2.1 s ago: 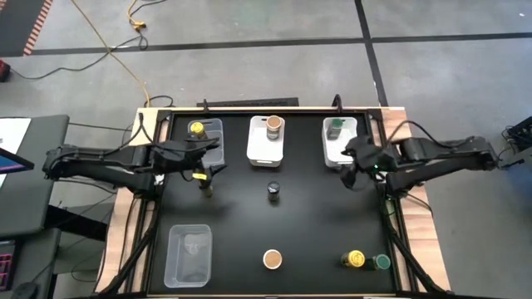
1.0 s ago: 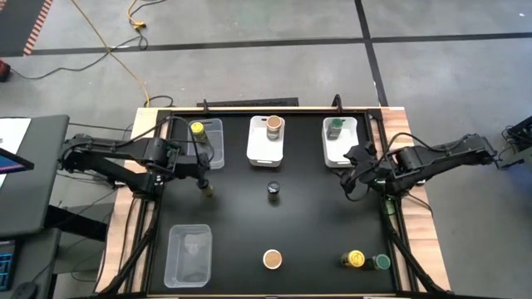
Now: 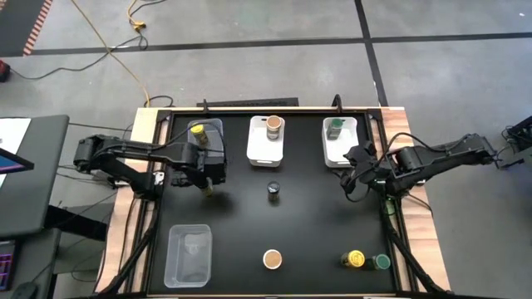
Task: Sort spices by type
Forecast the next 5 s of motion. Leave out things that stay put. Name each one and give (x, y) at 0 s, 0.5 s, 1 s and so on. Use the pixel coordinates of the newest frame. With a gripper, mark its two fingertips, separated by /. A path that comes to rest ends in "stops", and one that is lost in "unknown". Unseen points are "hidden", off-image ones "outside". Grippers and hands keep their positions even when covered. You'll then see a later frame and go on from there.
black-capped spice bottle: (205, 187) (206, 186) (207, 186) (209, 190) (212, 197) (218, 199) (227, 201) (231, 202) stops
robot's left gripper: (193, 184)/(212, 183) (196, 185)/(214, 183) (199, 188)/(211, 187) (200, 190)/(209, 195) (205, 189)/(204, 199) (216, 186)/(209, 194) (225, 191)/(215, 196) (234, 190)/(225, 196) (233, 189)/(222, 196) stops
robot's right gripper: (332, 172)/(343, 156) (332, 172)/(343, 156) (332, 172)/(343, 156) (330, 172)/(340, 156) (328, 172)/(339, 156) (326, 167)/(337, 154) stops

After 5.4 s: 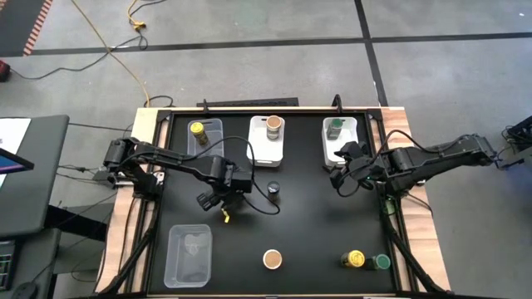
robot's left gripper: (230, 190)/(219, 199) (233, 184)/(220, 196) (219, 178)/(220, 196) (214, 179)/(231, 187) (219, 191)/(237, 191) (221, 194)/(238, 192) (220, 196)/(237, 193) (223, 197)/(234, 196) (224, 197)/(234, 201) (227, 195)/(229, 205) (215, 198)/(213, 211)

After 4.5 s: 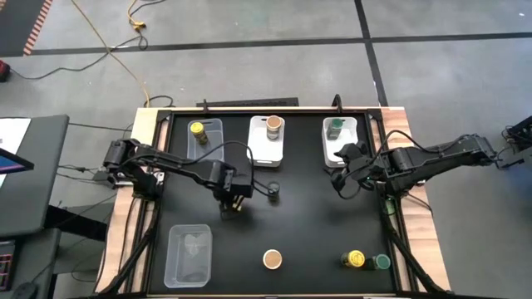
black-capped spice bottle: (230, 201) hidden hidden hidden hidden hidden hidden hidden (185, 239) stops
robot's left gripper: (227, 195)/(229, 205) (215, 198)/(213, 211) (186, 222)/(184, 236) (183, 236)/(180, 250) (183, 237)/(179, 250) (181, 235)/(178, 247) stops

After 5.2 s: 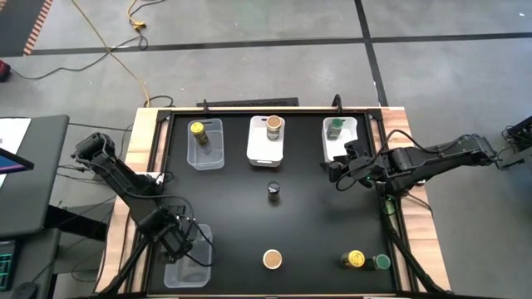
robot's left gripper: (180, 231)/(178, 246) (181, 231)/(178, 246) (181, 229)/(178, 248) (179, 226)/(176, 245) (179, 224)/(177, 242) (179, 225)/(177, 245) (198, 223)/(192, 243) (252, 209)/(250, 231) (282, 213)/(279, 232) (260, 195)/(256, 213) (234, 186)/(229, 204)
robot's right gripper: (320, 164)/(333, 158) (320, 164)/(333, 158) (320, 164)/(333, 158) (320, 164)/(333, 158) (320, 166)/(333, 160) (320, 167)/(333, 160) (320, 167)/(333, 160) (324, 179)/(335, 167) (329, 181)/(337, 169) (330, 192)/(344, 183) (329, 225)/(348, 222)

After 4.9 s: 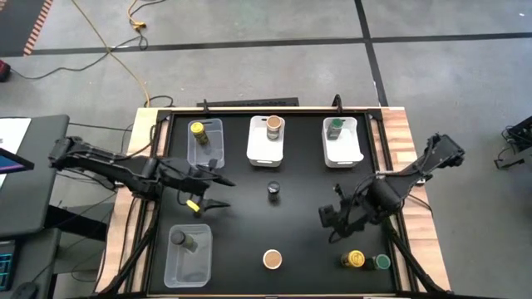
yellow-lidded spice jar: (352, 259) hidden hidden hidden hidden hidden hidden hidden (290, 197) (273, 196) (273, 199)
robot's left gripper: (235, 187)/(231, 205) (231, 187)/(227, 205) (231, 187)/(227, 205) (231, 186)/(227, 204) (231, 186)/(227, 204) (231, 186)/(227, 204) (231, 186)/(228, 203) (231, 182)/(230, 198) (234, 179)/(232, 194) (251, 185)/(246, 199) (272, 192)/(267, 207)
robot's right gripper: (328, 218)/(346, 214) (343, 249)/(365, 249) (343, 263)/(361, 252) (348, 262)/(363, 248) (348, 266)/(361, 252) (351, 269)/(362, 254) (356, 266)/(363, 252) (342, 236)/(345, 221) (300, 200)/(291, 186) (282, 200)/(271, 188) (285, 199)/(272, 190)

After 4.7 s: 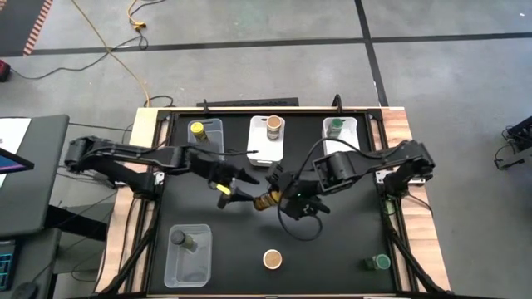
yellow-lidded spice jar: (271, 199) (274, 199) (276, 197) (277, 196) (279, 192) (283, 184) (286, 177) (288, 169) stops
robot's left gripper: (259, 185)/(255, 200) (276, 197)/(271, 211) (278, 199)/(275, 209) (279, 198)/(275, 209) (280, 194)/(277, 205) (289, 183)/(286, 195) (291, 177)/(290, 190) (297, 167)/(296, 180) stops
robot's right gripper: (282, 201)/(270, 190) (286, 199)/(273, 190) (289, 197)/(276, 189) (289, 196)/(276, 188) (293, 186)/(278, 172) (332, 193)/(333, 171) (337, 179)/(347, 164) (317, 178)/(329, 165) (305, 181)/(312, 164) (306, 176)/(308, 157) (296, 176)/(298, 157)

